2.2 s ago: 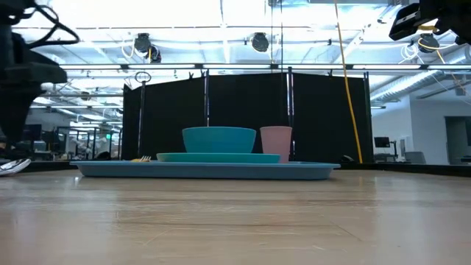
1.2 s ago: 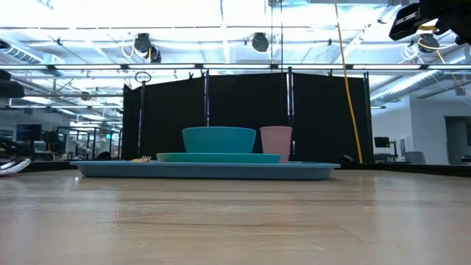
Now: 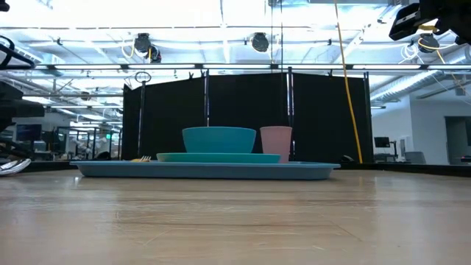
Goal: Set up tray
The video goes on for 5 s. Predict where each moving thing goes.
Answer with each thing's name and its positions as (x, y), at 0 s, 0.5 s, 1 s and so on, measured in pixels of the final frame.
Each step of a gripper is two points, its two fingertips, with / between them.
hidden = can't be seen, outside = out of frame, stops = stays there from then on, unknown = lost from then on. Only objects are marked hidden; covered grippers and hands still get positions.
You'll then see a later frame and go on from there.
spoon with orange handle: (9, 168) (9, 168) (11, 168) (18, 169) (27, 158) (36, 143) (64, 140) (96, 139) (118, 141) (125, 148) (131, 155)
left gripper: outside outside outside outside outside (25, 148)/(35, 145) (57, 145)/(66, 143) (98, 142)/(105, 140) (124, 143)/(130, 141) (127, 150)/(134, 149) (131, 158)/(137, 157)

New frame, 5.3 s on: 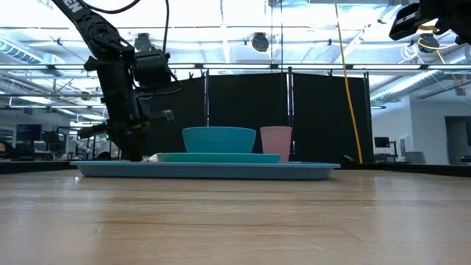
spoon with orange handle: (135, 160) (135, 160) (135, 160) (133, 160) (132, 160) (138, 160) (141, 160) stops
left gripper: (133, 162)/(140, 161) (133, 162)/(140, 161) (133, 162)/(140, 161) (133, 162)/(140, 161) (133, 162)/(141, 161) (131, 162)/(142, 160) (131, 162)/(147, 160) (131, 160)/(152, 157) (141, 152)/(159, 149) (159, 145)/(166, 143) (163, 146)/(167, 144)

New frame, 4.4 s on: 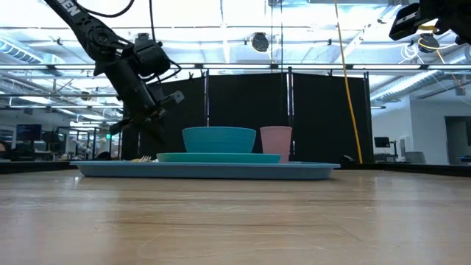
left gripper: (158, 144)/(166, 143) (163, 146)/(167, 144) (163, 146)/(167, 144) (163, 146)/(167, 144) (161, 149)/(165, 148) (164, 152)/(169, 151) (167, 155)/(171, 153) (164, 158)/(168, 156) stops

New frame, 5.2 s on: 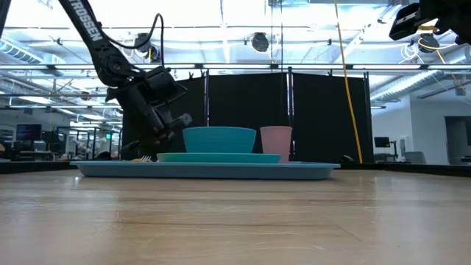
left gripper: (166, 160)/(170, 159) (177, 139)/(184, 134) (188, 117)/(199, 109) (199, 96)/(213, 85) (243, 69)/(248, 65) (258, 63)/(265, 57) (240, 63)/(246, 58) (184, 67)/(188, 63) (161, 64)/(165, 59) (159, 64)/(163, 60) (156, 64)/(159, 60)

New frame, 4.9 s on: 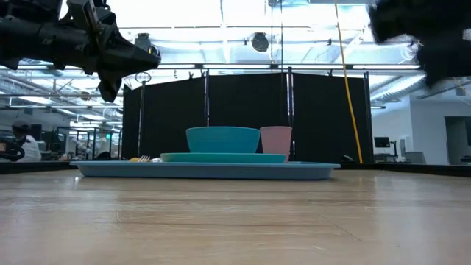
knife with cream handle: hidden hidden hidden hidden hidden hidden hidden (434, 135) (384, 62) (311, 9) hidden
left gripper: (157, 65)/(160, 60) (151, 61)/(155, 56) (145, 57)/(149, 52) (139, 52)/(144, 48) (138, 52)/(142, 48) (138, 54)/(142, 49) (137, 55)/(142, 50) (137, 56)/(141, 51) (138, 48)/(142, 43) outside outside

